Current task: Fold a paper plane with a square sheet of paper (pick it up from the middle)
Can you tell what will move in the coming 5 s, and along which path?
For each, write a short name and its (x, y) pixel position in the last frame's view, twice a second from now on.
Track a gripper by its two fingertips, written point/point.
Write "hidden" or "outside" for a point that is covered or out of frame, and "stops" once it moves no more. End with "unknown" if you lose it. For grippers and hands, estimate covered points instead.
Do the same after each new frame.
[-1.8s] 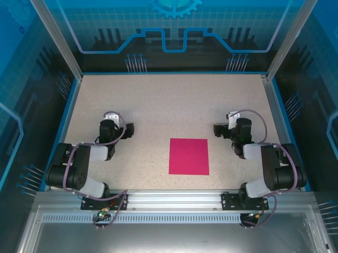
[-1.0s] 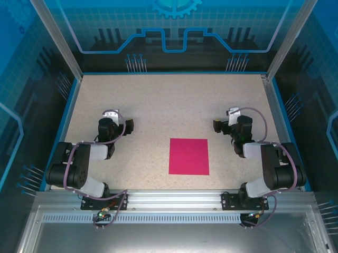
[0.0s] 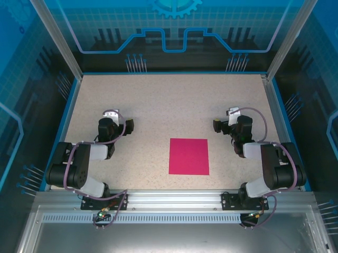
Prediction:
pink square sheet of paper: (189, 157) (189, 157) (189, 157) (189, 157) (189, 157) (189, 157) (185, 151) (183, 145) stops
robot's left gripper: (112, 120)/(129, 120) (110, 117)/(128, 117) (104, 115)/(121, 111) (115, 127)/(129, 119) (126, 131)/(137, 123) (134, 143)/(146, 136) (141, 154)/(153, 147) (149, 154)/(162, 149) (148, 151)/(162, 146) (149, 149)/(163, 143) (149, 148)/(163, 143)
robot's right gripper: (217, 120)/(234, 116) (218, 119)/(236, 115) (218, 122)/(235, 125) (199, 145)/(213, 148) (178, 153)/(194, 153) (174, 157)/(191, 157) (172, 153)/(187, 153) (170, 145)/(184, 143) (177, 140)/(191, 139) (180, 143)/(193, 142) (178, 141)/(195, 138)

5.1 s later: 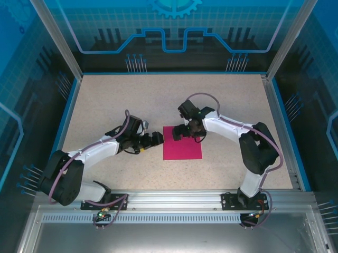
pink square sheet of paper: (182, 143) (182, 143) (182, 143) (182, 143) (182, 143) (182, 143) (179, 141) (178, 140) (178, 140) (177, 138) (176, 136)
robot's left gripper: (148, 147)/(162, 142) (146, 140)/(160, 135) (145, 141)/(160, 136) (145, 141)/(160, 136) (145, 142)/(160, 137) (145, 142)/(160, 137) (145, 142)/(160, 137) (144, 141)/(159, 136) (150, 139)/(163, 131) (151, 139)/(164, 132) (152, 141)/(165, 133)
robot's right gripper: (177, 137)/(195, 135) (174, 141)/(193, 140) (172, 141)/(190, 140) (173, 143)/(191, 142) (174, 143)/(190, 142) (176, 143)/(189, 142) (178, 141)/(183, 141) (174, 135)/(178, 135) (181, 142)/(186, 144) (176, 132)/(180, 134) (177, 134)/(182, 138)

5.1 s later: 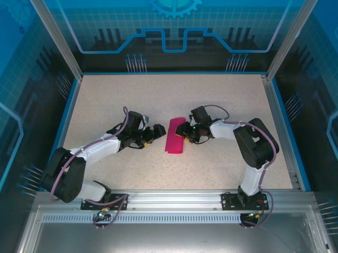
robot's left gripper: (152, 141)/(165, 134) (153, 142)/(165, 134) (155, 141)/(166, 134) (155, 141)/(166, 134) (155, 141)/(166, 135) (159, 138)/(164, 135) (167, 135)/(167, 135) (172, 135)/(172, 135) (173, 138)/(173, 138) stops
robot's right gripper: (177, 134)/(183, 138) (179, 135)/(189, 138) (180, 135)/(190, 140) (179, 135)/(190, 140) (179, 136)/(191, 140) (179, 136)/(191, 140) (179, 136)/(191, 140) (179, 136)/(191, 140) (179, 136)/(191, 140) (180, 133)/(192, 137) (179, 134)/(179, 134)

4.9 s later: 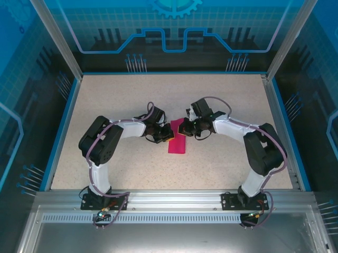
robot's right gripper: (179, 132)/(179, 132) (179, 135)/(179, 135) (183, 138)/(183, 138) (184, 140)/(184, 140) (184, 142)/(184, 142) (185, 145)/(185, 145) (185, 150)/(185, 150) (183, 150)/(183, 150) (185, 152)/(185, 152) (184, 145)/(184, 145) (185, 146)/(185, 146)

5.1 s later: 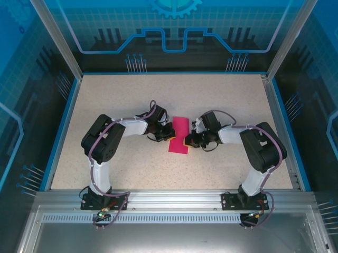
robot's right gripper: (184, 144)/(184, 144) (185, 139)/(185, 139) (187, 135)/(187, 135) (188, 135)/(188, 135) (187, 129)/(187, 129) (188, 130)/(188, 130) (188, 125)/(188, 125) (189, 127)/(189, 127) (188, 121)/(188, 121) stops

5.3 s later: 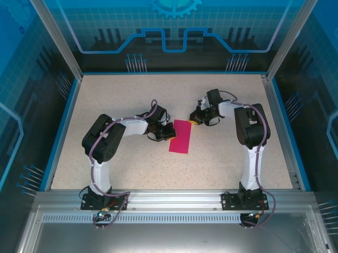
robot's right gripper: (189, 121)/(189, 121) (190, 121)/(190, 121) (190, 120)/(190, 120) (190, 119)/(190, 119) (185, 139)/(185, 139) (186, 143)/(186, 143) (184, 149)/(184, 149) (185, 151)/(185, 151) (186, 129)/(186, 129) (188, 127)/(188, 127) (190, 122)/(190, 122)

